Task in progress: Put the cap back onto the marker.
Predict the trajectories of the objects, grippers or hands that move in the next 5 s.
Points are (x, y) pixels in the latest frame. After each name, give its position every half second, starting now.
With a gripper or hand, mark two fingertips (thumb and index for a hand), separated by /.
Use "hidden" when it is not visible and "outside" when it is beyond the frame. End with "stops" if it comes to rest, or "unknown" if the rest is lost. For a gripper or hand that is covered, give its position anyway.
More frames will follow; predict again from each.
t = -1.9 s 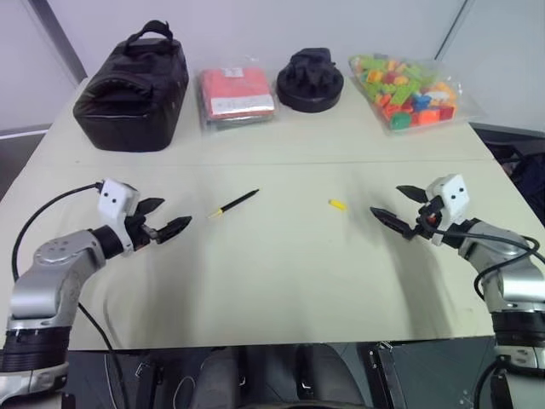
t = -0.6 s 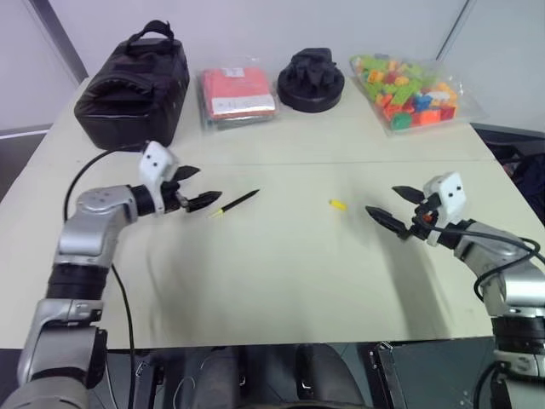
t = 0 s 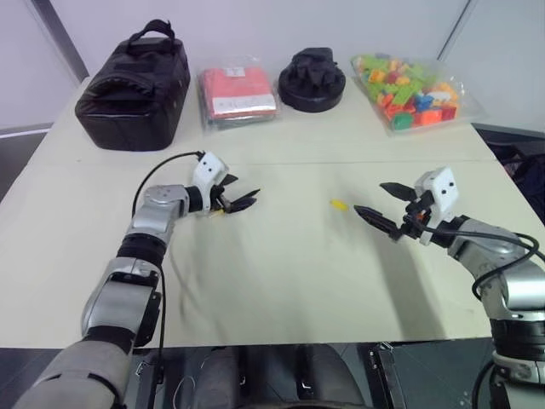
black marker with yellow end: (234, 203) (234, 203) (234, 203) (226, 202) (218, 202) (215, 202) (215, 202) (216, 203) (231, 165) (234, 170) (232, 188)
left gripper: (238, 178)/(257, 199) (242, 181)/(259, 202) (247, 181)/(262, 200) (243, 189)/(250, 197) (233, 185)/(245, 202) (226, 183)/(242, 207) (224, 185)/(240, 209) (229, 194)/(235, 202) (248, 159)/(251, 164) (252, 166)/(253, 171) (250, 187)/(251, 192)
right gripper: (379, 184)/(353, 206) (367, 199)/(345, 222) (369, 197)/(346, 221) (373, 197)/(349, 219) (374, 193)/(350, 214) (374, 191)/(349, 212) (373, 192)/(348, 214) (373, 193)/(349, 215) (380, 186)/(357, 207) (369, 187)/(349, 208) (353, 192)/(336, 212)

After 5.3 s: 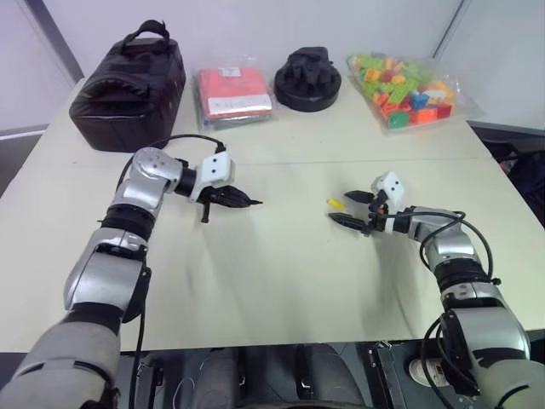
black marker with yellow end: (232, 199) (240, 190) (250, 177) (267, 183) (272, 186) (271, 188) (270, 188) (268, 189) (270, 191) stops
yellow marker cap: (337, 204) (333, 197) (328, 187) (319, 189) (314, 190) (310, 193) (309, 195) (308, 195) (305, 196) (302, 198) (300, 197)
left gripper: (250, 199)/(250, 204) (258, 190)/(259, 194) (268, 176)/(268, 181) (284, 183)/(284, 188) (288, 186)/(288, 192) (287, 188)/(287, 193) (287, 188)/(287, 193) (284, 189)/(284, 194) stops
right gripper: (343, 194)/(328, 214) (337, 191)/(328, 203) (330, 186)/(327, 193) (322, 187)/(319, 194) (318, 188)/(315, 195) (314, 190)/(311, 198) (313, 192)/(309, 200) (313, 193)/(309, 200) (310, 194)/(306, 201) (306, 195)/(303, 202) (304, 193)/(301, 201)
human hand: outside outside (509, 159)/(504, 166) (503, 153)/(499, 162) stops

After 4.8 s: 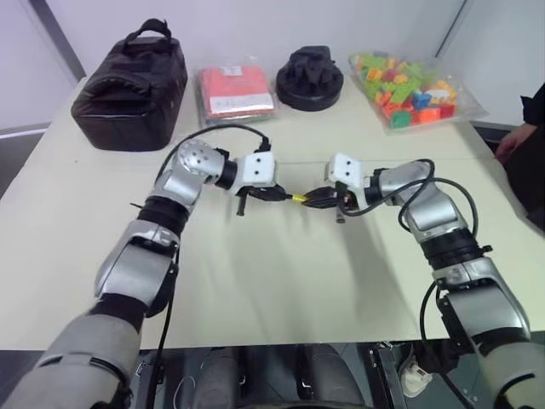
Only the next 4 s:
black marker with yellow end: (272, 194) (272, 191) (267, 193) (265, 192) (265, 190) (265, 190) (265, 192) (251, 196) (206, 194)
yellow marker cap: (301, 199) (299, 195) (293, 197) (290, 197) (291, 193) (291, 193) (291, 195) (275, 194) (221, 180)
left gripper: (286, 193)/(285, 199) (286, 190)/(285, 195) (281, 193)/(280, 197) (279, 192)/(278, 196) (280, 189)/(279, 194) (280, 189)/(279, 194) (281, 191)/(280, 196) (265, 193)/(265, 198) (214, 187)/(217, 191)
right gripper: (304, 195)/(301, 203) (303, 191)/(301, 199) (296, 193)/(294, 201) (295, 193)/(291, 201) (295, 190)/(293, 198) (295, 190)/(292, 198) (299, 190)/(296, 200) (325, 184)/(321, 197) (355, 164)/(343, 171)

